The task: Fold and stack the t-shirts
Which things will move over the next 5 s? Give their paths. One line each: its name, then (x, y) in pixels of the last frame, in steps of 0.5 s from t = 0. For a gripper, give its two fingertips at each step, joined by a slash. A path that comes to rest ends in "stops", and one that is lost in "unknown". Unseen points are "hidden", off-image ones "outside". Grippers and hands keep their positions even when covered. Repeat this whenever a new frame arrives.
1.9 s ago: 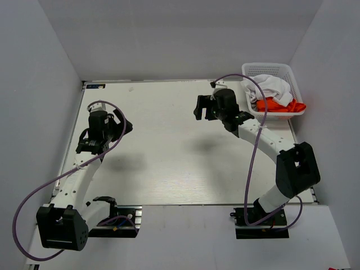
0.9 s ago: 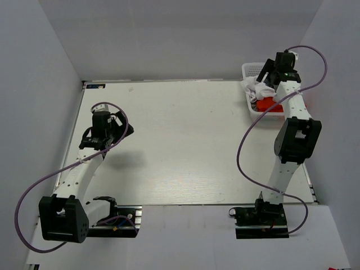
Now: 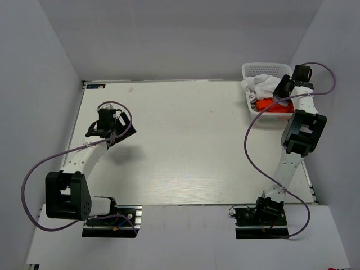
white t-shirt: (268, 89) (266, 88) (264, 67) (223, 74) (170, 99) (176, 123) (179, 130) (179, 130) (179, 130) (170, 127) (168, 105)
robot's left gripper: (119, 139)/(134, 131) (119, 140)/(135, 131) (119, 136)/(134, 128) (119, 133)/(134, 124) (117, 133)/(131, 123) (113, 145)/(127, 133) (123, 165)/(133, 155) (129, 157)/(129, 157) (127, 150)/(127, 150) (122, 135)/(122, 135) (103, 84)/(103, 84)
robot's right gripper: (275, 94)/(283, 98) (276, 91)/(276, 91) (284, 41)/(284, 41) (247, 24)/(247, 24) (195, 50)/(195, 50) (207, 107)/(220, 107) (174, 144)/(187, 136) (164, 160)/(175, 150) (164, 158)/(168, 154) (182, 131)/(182, 131) (232, 72)/(232, 72)

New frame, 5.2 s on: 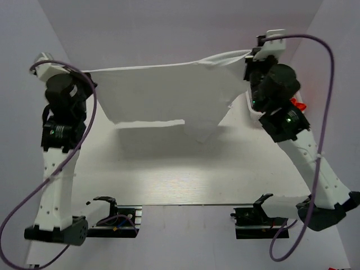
white t-shirt: (170, 93) (172, 98) (175, 130) (183, 151) (181, 146) (180, 152) (180, 156) (180, 156) (181, 152) (180, 140) (179, 128)
robot's left gripper: (86, 73)/(86, 73) (41, 67)/(41, 67) (95, 68)/(95, 68) (127, 114)/(127, 114) (127, 110)/(127, 110) (124, 127)/(124, 127) (121, 144)/(125, 140) (117, 145)/(129, 134) (126, 138)/(139, 128) (127, 122)/(139, 112) (117, 126)/(130, 116)
robot's right gripper: (254, 52)/(254, 52) (303, 33)/(303, 33) (241, 41)/(241, 41) (216, 97)/(216, 97) (216, 98)/(216, 98) (226, 116)/(226, 116) (224, 143)/(233, 142) (214, 135)/(231, 134) (210, 131)/(225, 133) (207, 107)/(220, 109) (209, 106)/(224, 104)

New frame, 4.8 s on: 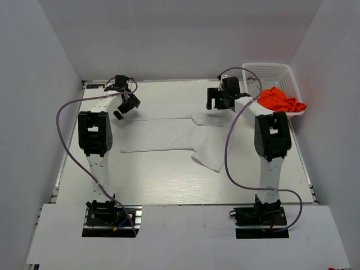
white t-shirt: (179, 128) (179, 128) (179, 128) (179, 128) (179, 127) (178, 122) (177, 118) (177, 116) (177, 116) (166, 130) (165, 142)
robot's left gripper: (123, 117)/(136, 108) (115, 154)/(126, 142) (121, 154)/(124, 151) (123, 151)/(123, 151) (123, 151)/(123, 151) (125, 133)/(125, 133) (121, 118)/(121, 118) (116, 114)/(127, 103) (128, 111)/(141, 102) (137, 151)/(150, 143) (158, 173)/(173, 169)
robot's right gripper: (207, 106)/(222, 106) (210, 129)/(226, 128) (212, 143)/(227, 142) (208, 171)/(224, 170) (216, 163)/(216, 163) (215, 124)/(215, 124) (216, 98)/(216, 98) (207, 96)/(221, 97) (202, 115)/(215, 116) (190, 104)/(203, 105) (163, 108)/(173, 103)

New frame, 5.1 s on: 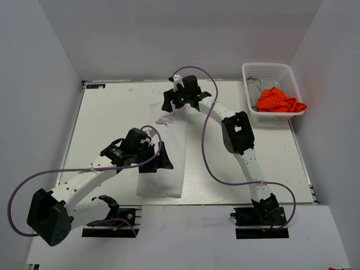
white t-shirt: (165, 143) (165, 143) (166, 140) (173, 135) (175, 134) (175, 134) (175, 132) (176, 121) (177, 113) (177, 110) (176, 108)
robot's left gripper: (157, 170)/(172, 167) (143, 157)/(160, 152) (143, 161)/(160, 157) (142, 179)/(159, 175) (151, 180)/(152, 179) (158, 180)/(158, 180) (158, 179)/(158, 179) (165, 144)/(165, 144) (163, 124)/(163, 124) (164, 114)/(164, 114) (156, 109)/(162, 106)
robot's right gripper: (163, 108)/(173, 102) (166, 127)/(180, 122) (170, 123)/(184, 120) (176, 125)/(189, 121) (184, 151)/(199, 147) (186, 182)/(197, 179) (193, 175)/(193, 175) (192, 142)/(192, 142) (193, 119)/(193, 119) (192, 111)/(192, 111) (187, 106)/(194, 105)

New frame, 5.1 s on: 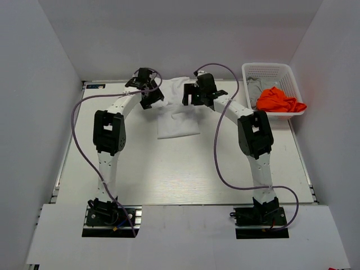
white t-shirt: (176, 108) (176, 108) (176, 108) (177, 110) (183, 122) (187, 132) (189, 132) (189, 128) (187, 124) stops
robot's left gripper: (152, 107)/(162, 100) (147, 130)/(161, 123) (159, 139)/(163, 138) (162, 137)/(162, 137) (162, 155)/(162, 155) (167, 145)/(167, 145) (168, 125)/(168, 125) (169, 110)/(169, 110) (167, 104)/(167, 104) (160, 105)/(175, 100) (151, 117)/(167, 111)
robot's right gripper: (183, 102)/(197, 101) (188, 122)/(202, 121) (190, 130)/(202, 131) (196, 133)/(196, 133) (203, 145)/(203, 145) (209, 142)/(209, 142) (212, 127)/(212, 127) (211, 114)/(211, 114) (205, 107)/(205, 107) (198, 105)/(210, 107) (186, 117)/(195, 116)

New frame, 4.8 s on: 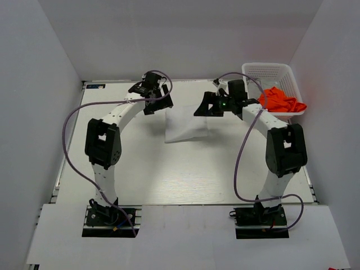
white t-shirt: (186, 124) (186, 124) (186, 124) (186, 124) (177, 121) (159, 117) (132, 109) (109, 102) (105, 101) stops
robot's left gripper: (155, 112)/(170, 106) (147, 127)/(163, 120) (148, 126)/(164, 120) (160, 124)/(172, 121) (171, 125)/(171, 125) (144, 118)/(144, 118) (110, 103)/(110, 103) (95, 101)/(95, 101) (89, 100)/(93, 101) (83, 89)/(100, 87) (137, 126)/(153, 122)
robot's right gripper: (194, 114)/(204, 115) (181, 126)/(189, 127) (182, 130)/(191, 132) (189, 112)/(199, 110) (202, 118)/(212, 119) (209, 114)/(220, 116) (209, 110)/(218, 112) (214, 108)/(224, 110) (215, 109)/(226, 111) (215, 109)/(225, 110) (213, 120)/(223, 122)

